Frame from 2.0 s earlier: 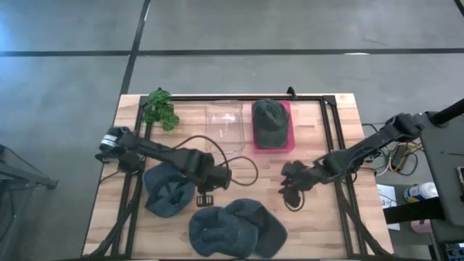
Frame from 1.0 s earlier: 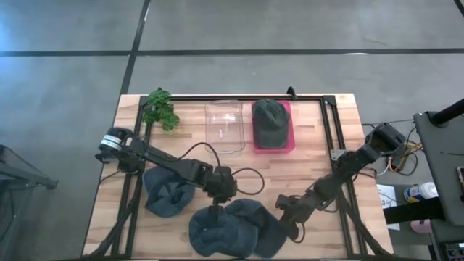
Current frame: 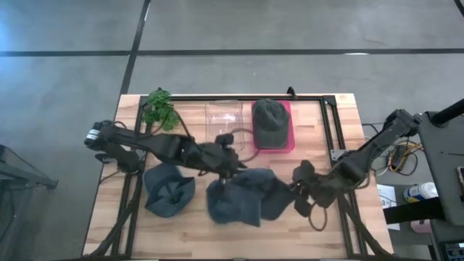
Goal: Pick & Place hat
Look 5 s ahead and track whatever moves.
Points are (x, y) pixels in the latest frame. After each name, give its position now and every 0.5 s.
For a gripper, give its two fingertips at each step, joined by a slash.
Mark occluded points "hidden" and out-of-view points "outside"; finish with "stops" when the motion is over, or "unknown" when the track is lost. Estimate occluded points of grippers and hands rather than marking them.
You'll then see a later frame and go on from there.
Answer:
navy baseball cap: (262, 194) (265, 195) (267, 196) (261, 195) (254, 189) (253, 185) (250, 182) (248, 177) (250, 183) (254, 192) (258, 201)
navy baseball cap: (233, 202) (226, 210) (219, 217) (215, 222) stops
robot's left gripper: (247, 167)/(247, 169) (241, 172)/(241, 174) (245, 181)/(246, 183) (261, 184)/(261, 185) (255, 176)/(255, 178) (254, 170)/(254, 172) (255, 165)/(256, 167) (241, 163)/(242, 165) (238, 167)/(238, 169) (242, 164)/(242, 166) (239, 173)/(240, 175)
robot's right gripper: (284, 190)/(284, 190) (295, 177)/(295, 177) (294, 186)/(294, 186) (281, 192)/(281, 192) (274, 186)/(274, 186) (272, 182)/(272, 182) (268, 181)/(268, 181) (267, 175)/(267, 175) (262, 173)/(263, 173) (266, 169)/(266, 169) (281, 190)/(281, 190)

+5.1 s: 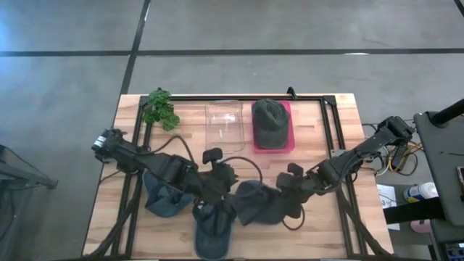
navy baseball cap: (259, 203) (259, 207) (254, 177) (261, 177) (267, 188) (275, 198) (280, 202) (282, 200) (281, 198) stops
robot's left gripper: (238, 175)/(239, 178) (250, 187)/(250, 189) (251, 184)/(251, 186) (240, 181)/(240, 183) (245, 187)/(245, 189) (249, 192)/(250, 194) (252, 192)/(253, 193) (254, 192)/(257, 192) (252, 200)/(255, 200) (257, 195)/(260, 195) (267, 195)/(269, 195)
robot's right gripper: (279, 194)/(279, 194) (275, 200)/(275, 199) (277, 172)/(277, 172) (273, 175)/(273, 175) (279, 193)/(279, 192) (288, 214)/(288, 210) (292, 223)/(292, 216) (293, 220)/(294, 214) (291, 219)/(292, 212) (292, 220)/(293, 213) (288, 218)/(289, 211)

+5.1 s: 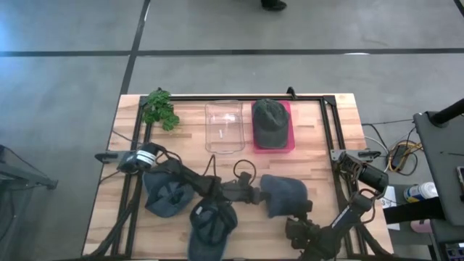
navy baseball cap: (283, 196) (283, 196) (248, 173) (223, 141) (222, 127) (224, 128) (222, 128) (221, 125) (221, 124) stops
robot's left gripper: (268, 194)/(270, 195) (272, 189)/(272, 190) (246, 165)/(247, 166) (228, 127)/(228, 128) (222, 125)/(222, 126) (233, 122)/(233, 123) (227, 112)/(227, 115) (217, 100)/(217, 105) (203, 110)/(205, 115) (208, 114)/(209, 118) (217, 102)/(217, 105)
robot's right gripper: (288, 218)/(289, 212) (288, 219)/(289, 212) (296, 225)/(296, 219) (292, 210)/(293, 204) (291, 206)/(292, 202) (286, 202)/(287, 198) (285, 196)/(286, 192) (279, 179)/(281, 176) (279, 172)/(281, 169) stops

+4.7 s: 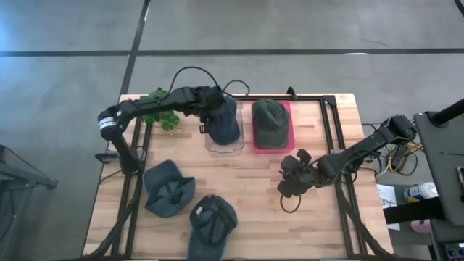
navy baseball cap: (212, 228) (212, 228) (212, 228) (212, 228) (212, 228) (212, 228) (212, 228) (212, 228) (202, 222) (188, 203) (242, 193)
navy baseball cap: (169, 189) (169, 189) (169, 189) (169, 189) (169, 189) (169, 189) (169, 189) (169, 189) (169, 189) (170, 178) (170, 175)
robot's left gripper: (210, 110)/(210, 114) (214, 106)/(214, 109) (207, 97)/(208, 99) (214, 135)/(215, 138) (208, 198)/(208, 202) (214, 235)/(214, 238) (222, 243)/(223, 247) (225, 245)/(230, 251) (212, 232)/(217, 238) (194, 219)/(194, 220) (230, 212)/(230, 212)
robot's right gripper: (280, 172)/(281, 169) (279, 169)/(281, 167) (280, 172)/(282, 170) (280, 185)/(281, 182) (270, 198)/(271, 195) (269, 217)/(270, 215) (260, 234)/(264, 225) (265, 227)/(271, 216) (267, 226)/(273, 216) (266, 225)/(272, 215) (265, 210)/(269, 199)

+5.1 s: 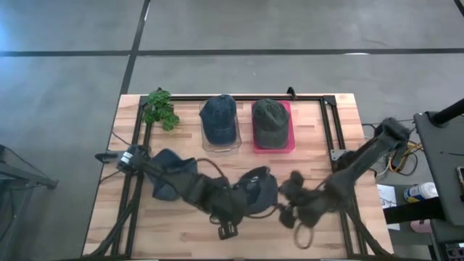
navy baseball cap: (253, 191) (270, 174) (276, 186) (274, 192) (270, 197) (264, 200) (263, 201) (266, 206) (269, 207) (273, 205) (276, 202)
robot's left gripper: (234, 212)/(234, 212) (246, 192)/(246, 192) (259, 187)/(259, 187) (260, 193)/(260, 193) (255, 198)/(255, 198) (244, 202)/(243, 202) (247, 206)/(247, 206) (248, 209)/(247, 209) (250, 210)/(250, 210) (253, 208)/(253, 208) (256, 206)/(256, 206)
robot's right gripper: (269, 203)/(273, 191) (295, 171)/(299, 162) (287, 192)/(289, 182) (280, 198)/(281, 187) (275, 209)/(277, 199) (273, 200)/(276, 189) (274, 205)/(278, 196) (268, 213)/(270, 203) (265, 218)/(267, 208) (291, 225)/(289, 213) (293, 224)/(291, 213)

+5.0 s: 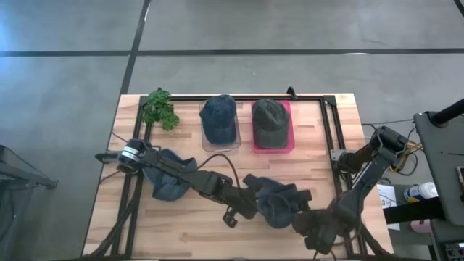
navy baseball cap: (276, 202) (280, 200) (282, 203) (287, 208) (293, 218) (285, 213) (277, 206) (268, 199) (260, 212) (258, 213) (258, 209)
robot's left gripper: (256, 206)/(256, 206) (259, 205)/(259, 205) (260, 207)/(260, 208) (262, 200)/(261, 204) (258, 197)/(258, 205) (255, 191)/(255, 200) (248, 175)/(250, 184) (236, 165)/(238, 173) (238, 177)/(240, 185) (238, 183)/(239, 191) (239, 184)/(239, 191)
robot's right gripper: (293, 224)/(291, 213) (292, 225)/(290, 214) (292, 221)/(291, 215) (293, 224)/(293, 224) (297, 223)/(297, 223) (290, 228)/(289, 227) (277, 207)/(277, 207) (269, 200)/(269, 200) (259, 208)/(259, 208) (259, 206)/(259, 204) (264, 182)/(266, 174)

